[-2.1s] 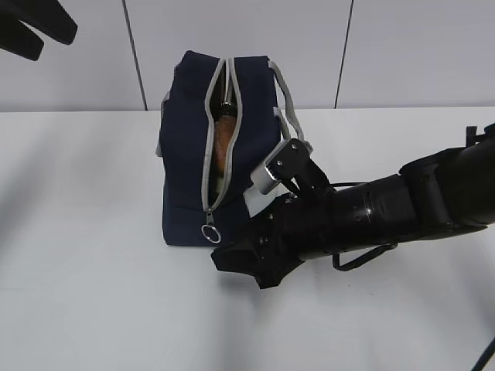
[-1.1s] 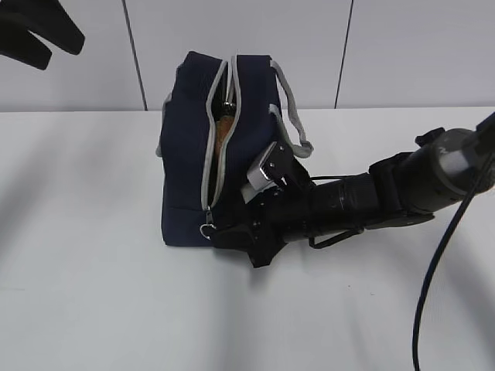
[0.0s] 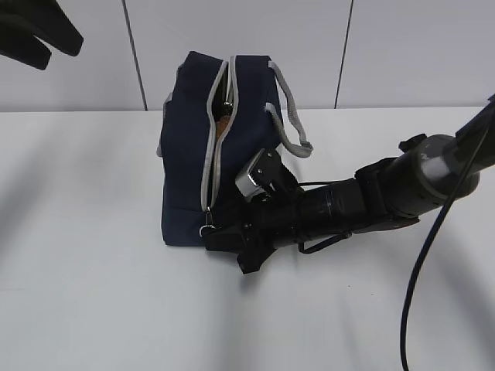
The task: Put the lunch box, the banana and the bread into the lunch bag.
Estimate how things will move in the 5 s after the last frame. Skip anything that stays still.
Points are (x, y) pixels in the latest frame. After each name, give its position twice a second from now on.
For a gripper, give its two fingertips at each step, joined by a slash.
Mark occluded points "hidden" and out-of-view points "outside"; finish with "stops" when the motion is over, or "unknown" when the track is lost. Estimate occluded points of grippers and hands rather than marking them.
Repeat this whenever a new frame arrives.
navy and white lunch bag: (220, 151) (220, 151) (219, 151) (218, 151) (219, 151) (219, 151) (219, 151) (218, 150) (212, 145) (210, 135) (210, 133)
robot's left gripper: (52, 60)/(78, 49) (52, 60)/(78, 49) (52, 60)/(78, 49) (52, 60)/(78, 49) (52, 61)/(78, 49) (52, 61)/(78, 49) (52, 61)/(78, 49) (62, 53)/(85, 42) (67, 49)/(89, 40) (68, 48)/(89, 40) (90, 72)/(110, 65)
robot's right gripper: (202, 246)/(203, 243) (202, 246)/(204, 244) (206, 248)/(207, 245) (205, 243)/(205, 243) (211, 243)/(211, 243) (210, 234)/(210, 234) (206, 213)/(206, 213) (198, 166)/(198, 166) (186, 109)/(186, 109) (186, 68)/(186, 68) (197, 68)/(197, 68)

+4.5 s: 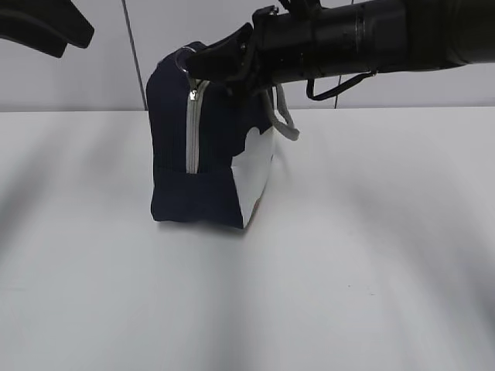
robot's left gripper: (68, 48)/(89, 40) (89, 71)/(109, 64) (115, 88)/(131, 82) (144, 103)/(157, 96) (149, 97)/(162, 90) (163, 105)/(172, 100) (174, 105)/(174, 105) (169, 112)/(169, 112) (166, 117)/(166, 117) (177, 136)/(177, 136) (174, 135)/(174, 135)
robot's right gripper: (186, 70)/(186, 70) (197, 67)/(197, 67) (191, 43)/(191, 43) (191, 39)/(191, 39) (190, 39)/(190, 39) (189, 39)/(189, 39) (190, 35)/(190, 35) (202, 22)/(202, 22) (207, 6)/(207, 6) (218, 13)/(218, 13) (226, 17)/(226, 17)

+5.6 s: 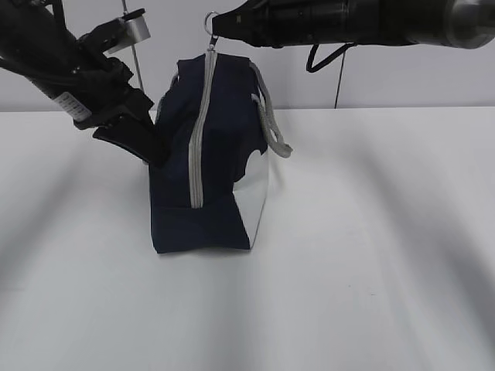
navy and white lunch bag: (210, 155) (209, 158) (209, 159) (208, 160) (206, 162) (203, 165) (202, 164) (201, 163) (202, 161) (203, 157) (204, 156)
robot's left gripper: (168, 160)/(168, 160) (172, 167)/(172, 167) (171, 168)/(171, 168) (170, 168)/(171, 168) (128, 126)/(141, 126) (127, 49)/(148, 36) (165, 77)/(182, 61) (178, 77)/(183, 71) (179, 55)/(180, 55) (181, 59)/(181, 59) (192, 58)/(193, 58)
robot's right gripper: (216, 28)/(216, 28) (209, 36)/(209, 36) (210, 43)/(210, 43) (217, 46)/(217, 46) (215, 45)/(215, 45) (214, 49)/(214, 49) (214, 50)/(214, 50) (214, 51)/(214, 51) (209, 40)/(209, 40) (211, 26)/(211, 26) (215, 49)/(215, 49)

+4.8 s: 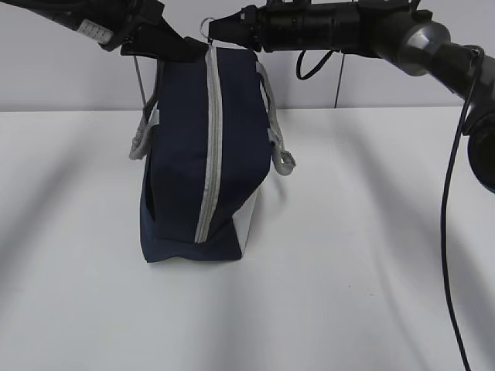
navy and white lunch bag: (204, 155) (203, 159) (202, 161) (197, 161) (189, 161) stops
robot's left gripper: (193, 57)/(193, 57) (191, 59)/(192, 59) (190, 62)/(191, 62) (167, 65)/(181, 61) (93, 45)/(121, 40) (13, 6)/outside outside outside outside stops
robot's right gripper: (213, 34)/(213, 34) (217, 59)/(217, 59) (220, 72)/(220, 72) (231, 64)/(245, 60) (273, 34)/(294, 23) (277, 12)/outside outside (364, 11)/outside (397, 62)/(434, 51) (483, 68)/outside outside

